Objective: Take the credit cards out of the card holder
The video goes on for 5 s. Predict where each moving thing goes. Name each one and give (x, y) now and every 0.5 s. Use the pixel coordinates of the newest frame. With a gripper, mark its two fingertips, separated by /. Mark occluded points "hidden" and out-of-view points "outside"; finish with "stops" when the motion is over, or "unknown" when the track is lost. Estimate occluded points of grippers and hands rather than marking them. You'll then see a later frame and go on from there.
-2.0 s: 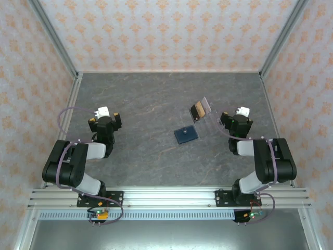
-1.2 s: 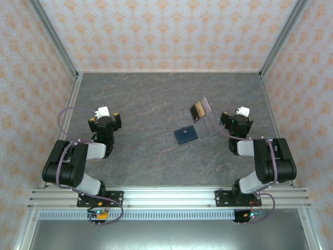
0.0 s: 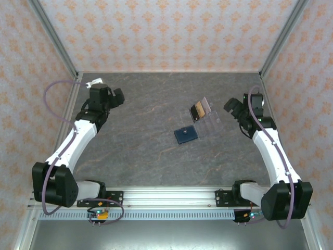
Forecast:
navy blue card holder: (186, 134) (186, 134) (186, 134) (186, 134) (186, 134) (186, 134) (182, 136) (176, 138) (170, 140) (165, 141) (165, 141)
clear acrylic stand with cards: (204, 118) (204, 118) (204, 118) (202, 114) (199, 109) stops
robot's left gripper: (99, 99)/(117, 93) (137, 114)/(155, 112) (156, 120)/(173, 120) (167, 124)/(182, 124) (176, 129)/(184, 130) (166, 128)/(174, 128) (154, 128)/(163, 125) (143, 136)/(153, 131) (151, 143)/(159, 137) (153, 146)/(160, 139) (154, 146)/(160, 141)
robot's right gripper: (231, 105)/(246, 118) (216, 122)/(228, 135) (209, 123)/(219, 133) (207, 112)/(218, 119) (209, 118)/(220, 125) (193, 130)/(202, 133) (186, 134)/(193, 135) (172, 133)/(181, 135) (173, 131)/(177, 132) (175, 141)/(178, 141) (173, 140)/(178, 140)

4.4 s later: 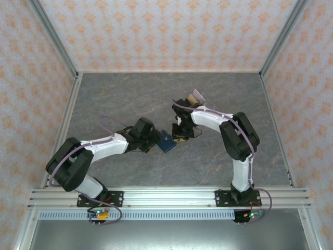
navy blue card holder: (165, 141) (165, 141) (165, 141) (166, 140) (167, 136) (168, 135) (167, 135) (167, 135) (167, 136) (165, 137) (160, 136)
robot's left gripper: (153, 145)/(160, 138) (153, 147)/(160, 141) (157, 145)/(162, 140) (160, 141)/(162, 139) (162, 135)/(163, 135) (163, 134)/(164, 133) (163, 134)/(163, 134) (163, 135)/(163, 134) (162, 135)/(163, 135) (151, 137)/(161, 131) (130, 126)/(145, 115)
robot's right gripper: (175, 140)/(179, 140) (173, 139)/(179, 139) (173, 142)/(177, 142) (174, 141)/(178, 141) (171, 127)/(178, 128) (169, 132)/(175, 133) (168, 134)/(174, 134) (175, 133)/(178, 133) (172, 133)/(176, 133) (175, 131)/(175, 131) (164, 124)/(164, 124)

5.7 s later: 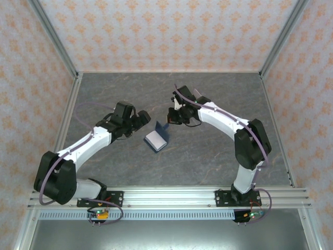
navy blue card holder: (157, 137) (163, 137) (163, 137) (164, 138) (164, 138) (164, 138) (164, 138) (164, 138) (164, 138) (166, 137) (169, 136)
robot's left gripper: (135, 128)/(147, 118) (159, 127)/(164, 125) (169, 129)/(169, 129) (169, 132)/(169, 132) (168, 130)/(168, 130) (148, 124)/(157, 120) (151, 133)/(159, 129) (152, 135)/(161, 131) (155, 134)/(163, 131) (164, 132)/(172, 128) (170, 128)/(176, 125)
robot's right gripper: (169, 121)/(169, 121) (184, 129)/(184, 129) (183, 129)/(186, 130) (178, 128)/(179, 129) (176, 134)/(177, 134) (176, 135)/(177, 135) (176, 135)/(177, 135) (176, 135)/(177, 136) (176, 135)/(177, 136) (176, 135)/(177, 135) (182, 131)/(183, 131)

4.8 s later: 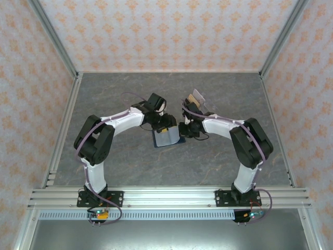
robot's left gripper: (168, 129)/(175, 126) (170, 129)/(174, 127) (159, 130)/(165, 127) (156, 132)/(164, 129) (157, 134)/(164, 131) (158, 134)/(165, 132) (163, 133)/(169, 130) (166, 131)/(171, 129) (158, 132)/(167, 129) stops

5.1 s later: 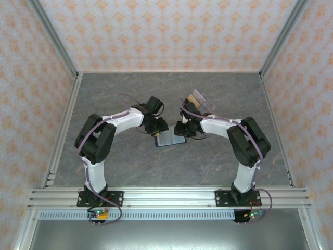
robot's left gripper: (160, 133)/(166, 131) (163, 133)/(168, 131) (166, 133)/(170, 130) (168, 132)/(172, 130) (174, 134)/(180, 131) (178, 127)/(186, 122) (164, 124)/(173, 119) (160, 131)/(164, 129) (161, 135)/(164, 134) stops
robot's right gripper: (176, 133)/(180, 133) (176, 133)/(179, 133) (176, 133)/(180, 133) (178, 133)/(182, 133) (188, 126)/(192, 127) (190, 123)/(196, 125) (178, 126)/(183, 128) (174, 132)/(177, 133) (175, 135)/(177, 136) (174, 137)/(176, 138) (173, 138)/(175, 139)

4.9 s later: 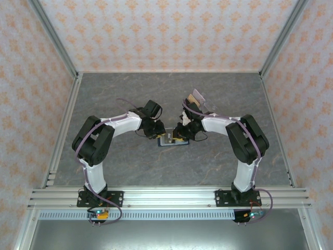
black credit card: (170, 136) (169, 135) (170, 135) (172, 135) (172, 135) (172, 135) (176, 133) (183, 122) (187, 98) (188, 102) (189, 106)
robot's left gripper: (161, 135)/(164, 134) (161, 134)/(165, 132) (165, 132)/(168, 131) (166, 135)/(167, 134) (166, 135)/(167, 135) (166, 135)/(167, 135) (165, 135)/(168, 133) (156, 128)/(164, 124) (132, 125)/(148, 118) (124, 125)/(142, 121) (124, 125)/(142, 120)
robot's right gripper: (173, 138)/(176, 139) (174, 137)/(174, 137) (177, 137)/(177, 137) (177, 137)/(179, 138) (175, 134)/(178, 135) (174, 134)/(176, 135) (179, 132)/(179, 132) (185, 121)/(185, 121) (188, 94)/(188, 94) (191, 100)/(191, 100) (191, 102)/(191, 102)

